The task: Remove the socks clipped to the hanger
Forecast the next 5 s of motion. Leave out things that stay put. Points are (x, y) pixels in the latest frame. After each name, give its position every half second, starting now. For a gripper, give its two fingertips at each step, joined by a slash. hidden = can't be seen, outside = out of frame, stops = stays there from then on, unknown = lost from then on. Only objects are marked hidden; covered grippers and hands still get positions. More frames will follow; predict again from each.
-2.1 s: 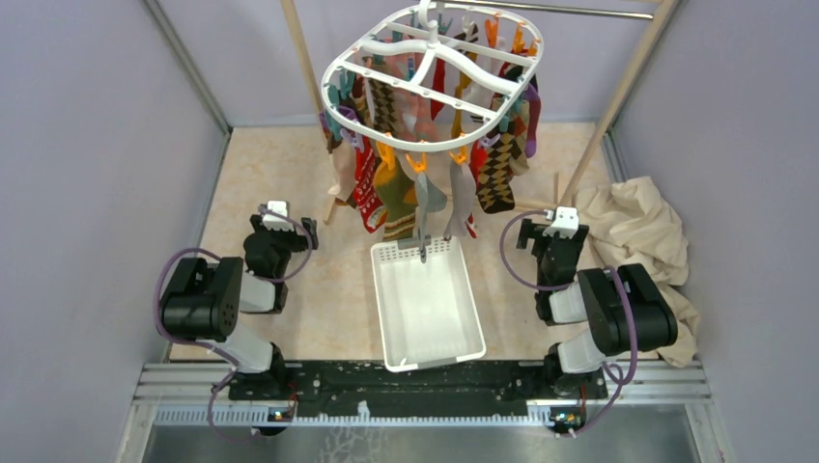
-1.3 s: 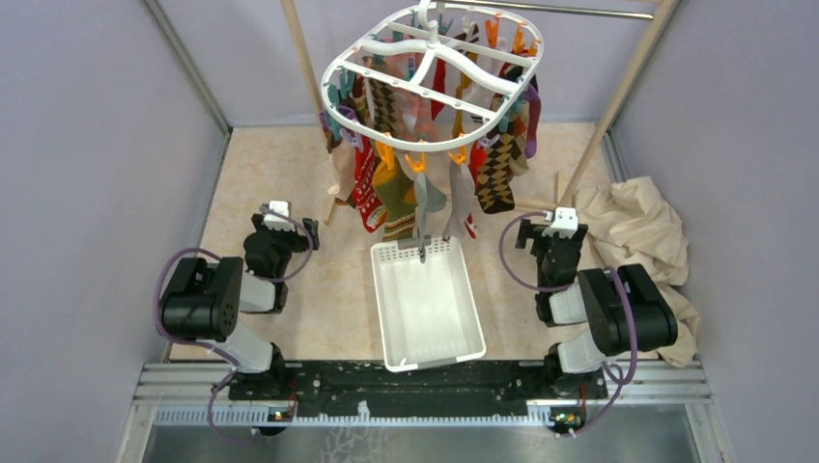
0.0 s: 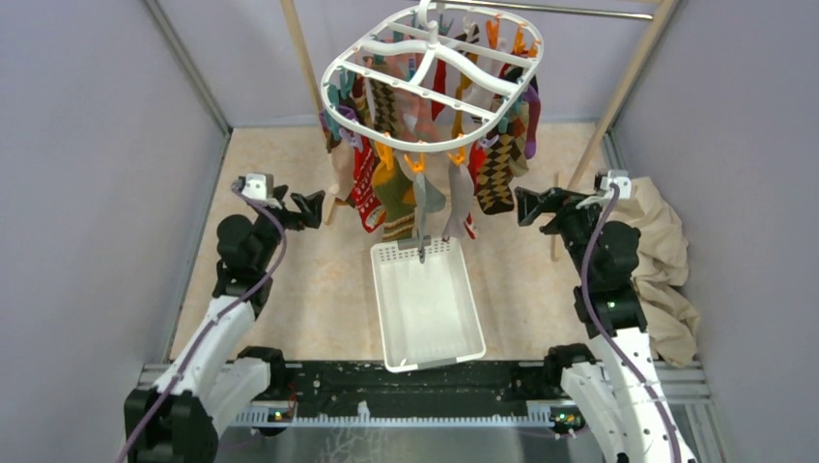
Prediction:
white oval clip hanger: (433, 75) (433, 75) (433, 75) (433, 75) (433, 75) (433, 72) (433, 69) (423, 65) stops
wooden hanging rack: (466, 120) (466, 120) (466, 120) (466, 120) (465, 120) (464, 116) (462, 113) (451, 108) (447, 106) (444, 106) (438, 107)
taupe sock with red stripes: (459, 200) (459, 200) (459, 200) (458, 200) (458, 199) (458, 196) (457, 193) (447, 188) (436, 187) stops
olive and mustard sock: (395, 198) (395, 198) (395, 198) (395, 198) (395, 198) (394, 196) (393, 194) (385, 190) (375, 188) stops
grey sock with dark stripes: (425, 210) (425, 210) (425, 210) (425, 210) (425, 209) (424, 205) (424, 202) (415, 196) (404, 193) stops
robot's left gripper: (289, 186)/(323, 191) (297, 192)/(325, 184) (326, 228)/(346, 220) (312, 230)/(338, 216) (302, 219)/(331, 205) (318, 222)/(343, 213) (315, 228)/(334, 221) (309, 243)/(328, 236) (308, 221)/(333, 211) (321, 212)/(328, 210) (321, 225)/(326, 223)
robot's right gripper: (519, 186)/(556, 188) (496, 204)/(527, 210) (506, 219)/(537, 230) (533, 220)/(552, 230) (552, 233)/(572, 245) (557, 235)/(567, 240) (558, 236)/(565, 239) (549, 228)/(555, 230) (549, 228)/(554, 230) (548, 227)/(554, 230) (546, 222)/(551, 223)

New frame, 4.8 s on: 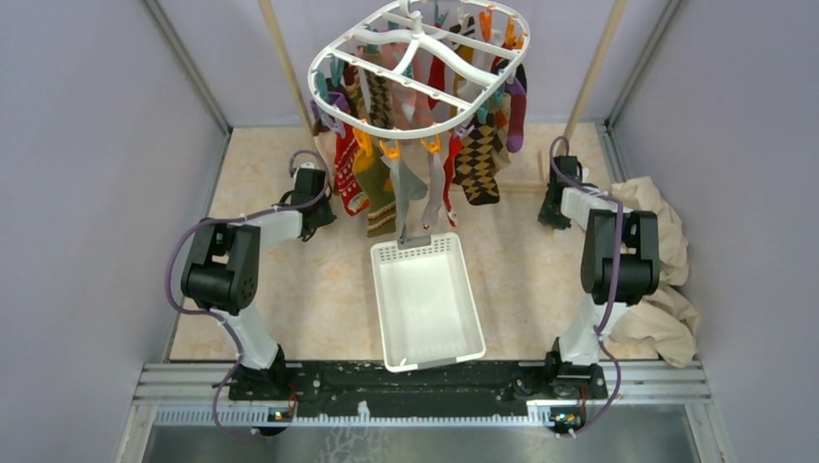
white oval clip hanger: (420, 65) (414, 69) (408, 72) stops
wooden hanging rack: (440, 106) (433, 109) (426, 111) stops
white plastic basket: (427, 303) (427, 303) (427, 303) (427, 303) (427, 303) (427, 303) (416, 295) (402, 284) (420, 275) stops
taupe sock with red stripes: (435, 189) (441, 191) (446, 193) (437, 193) (410, 193) (384, 192) (373, 196) (367, 202) (385, 199) (409, 202) (436, 197)
olive and mustard sock: (375, 189) (377, 194) (379, 200) (383, 201) (367, 203) (343, 198) (331, 194) (323, 190) (336, 193) (352, 195) (365, 197)
grey sock with dark stripes: (406, 196) (410, 199) (415, 203) (420, 206) (390, 206) (364, 200) (352, 197) (343, 196) (360, 199) (378, 206) (404, 208)
robot's left gripper: (322, 218)/(328, 217) (315, 237)/(321, 235) (299, 234)/(328, 222) (302, 235)/(333, 223) (302, 238)/(333, 225) (302, 238)/(333, 225) (307, 239)/(338, 227) (313, 240)/(343, 230) (311, 243)/(342, 231) (324, 245)/(354, 235) (329, 253)/(358, 245)
robot's right gripper: (547, 224)/(552, 226) (536, 217)/(550, 220) (512, 203)/(544, 207) (438, 248)/(462, 229) (426, 246)/(444, 221) (416, 256)/(429, 230) (428, 261)/(430, 258) (455, 260)/(458, 258) (482, 275)/(486, 274) (466, 274)/(491, 271) (453, 265)/(489, 262)

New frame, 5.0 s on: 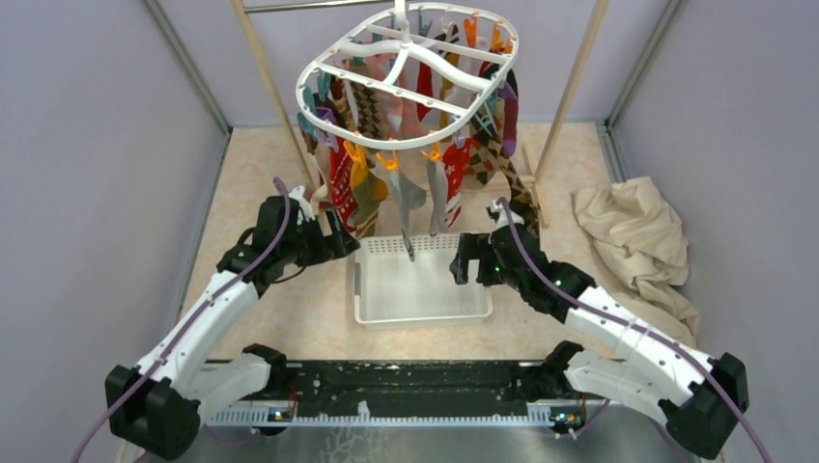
taupe sock with red stripes: (438, 197) (439, 197) (450, 193) (454, 193) (457, 192) (456, 192) (452, 193) stops
olive and mustard sock: (366, 197) (374, 199) (381, 200) stops
grey sock with dark stripes: (406, 208) (407, 208) (420, 207) (422, 208) (424, 208) (425, 207) (420, 208) stops
robot's left gripper: (329, 253)/(358, 245) (337, 229)/(364, 221) (344, 228)/(370, 224) (339, 222)/(366, 221) (337, 220)/(357, 226) (326, 194)/(347, 200) (341, 187)/(365, 191) (391, 244)/(416, 259) (424, 298)/(464, 317) (429, 271)/(465, 284) (433, 256)/(469, 263)
robot's right gripper: (452, 265)/(489, 262) (457, 266)/(490, 264) (452, 269)/(487, 267) (457, 251)/(489, 251) (463, 216)/(493, 210) (458, 191)/(491, 182) (461, 162)/(491, 151) (455, 158)/(484, 146) (484, 182)/(513, 173) (489, 200)/(518, 192) (492, 206)/(520, 198)

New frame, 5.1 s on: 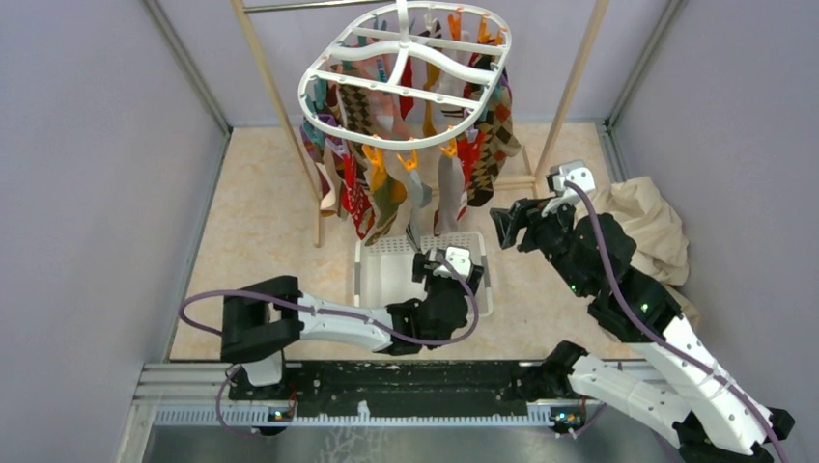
taupe sock with red stripes: (449, 194) (452, 194) (453, 194) (453, 195) (451, 197) (447, 202) (439, 209) (433, 210) stops
robot's left gripper: (432, 251)/(468, 258) (426, 236)/(463, 245) (427, 231)/(455, 239) (445, 229)/(445, 230) (438, 227)/(438, 227) (434, 245)/(434, 245) (422, 255)/(422, 255) (411, 254)/(411, 254) (407, 256)/(407, 256) stops
robot's right gripper: (492, 208)/(520, 200) (490, 211)/(517, 203) (487, 212)/(514, 204) (490, 216)/(517, 209) (477, 210)/(505, 202) (460, 190)/(490, 179) (450, 169)/(475, 157) (445, 167)/(473, 154) (433, 160)/(458, 146) (432, 151)/(460, 136) (429, 150)/(452, 135)

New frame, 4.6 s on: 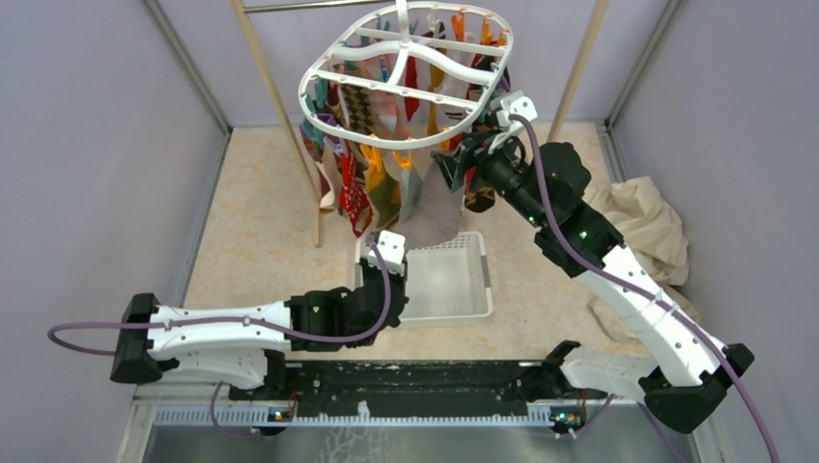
taupe sock with red stripes: (431, 211) (434, 213) (436, 214) (422, 231) (396, 261) (408, 268) (416, 272) (420, 277) (419, 282) stops
olive and mustard sock: (381, 198) (389, 198) (393, 198) (391, 198) (390, 198) (398, 198) (402, 198) (406, 199) stops
grey sock with dark stripes: (409, 207) (416, 207) (419, 207) (420, 208) (425, 208) (427, 207) (435, 207) stops
robot's left gripper: (404, 257)/(404, 257) (402, 258)/(402, 258) (402, 258)/(402, 258) (401, 259)/(401, 259) (400, 260)/(400, 260) (403, 261)/(403, 261) (407, 262)/(407, 262) (395, 272)/(414, 277) (382, 274)/(412, 280) (366, 269)/(396, 273) (357, 274)/(387, 278)
robot's right gripper: (433, 150)/(461, 135) (429, 150)/(451, 136) (430, 147)/(451, 134) (439, 140)/(445, 136) (439, 140)/(446, 136) (433, 146)/(455, 133) (439, 172)/(470, 154) (450, 196)/(482, 179) (454, 201)/(484, 187) (455, 216)/(475, 204) (430, 239)/(446, 225)

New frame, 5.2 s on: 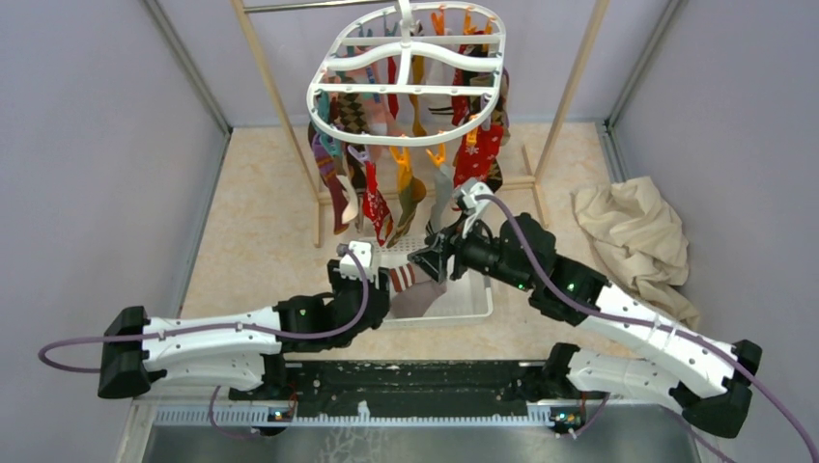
grey sock with dark stripes: (440, 205) (436, 201) (437, 198) (436, 197) (436, 197) (439, 198) (445, 197) (452, 194) (454, 192) (459, 191) (452, 193)
robot's left gripper: (357, 274)/(387, 278) (338, 276)/(377, 278) (330, 277)/(369, 277) (330, 278)/(368, 278) (332, 277)/(370, 278) (357, 245)/(397, 250) (381, 214)/(423, 221) (390, 191)/(433, 199) (393, 169)/(437, 175) (396, 161)/(437, 167) (392, 166)/(433, 170)
robot's right gripper: (409, 253)/(425, 239) (393, 253)/(414, 243) (387, 242)/(412, 236) (388, 233)/(406, 230) (397, 230)/(400, 229) (401, 231)/(402, 230) (403, 241)/(404, 240) stops

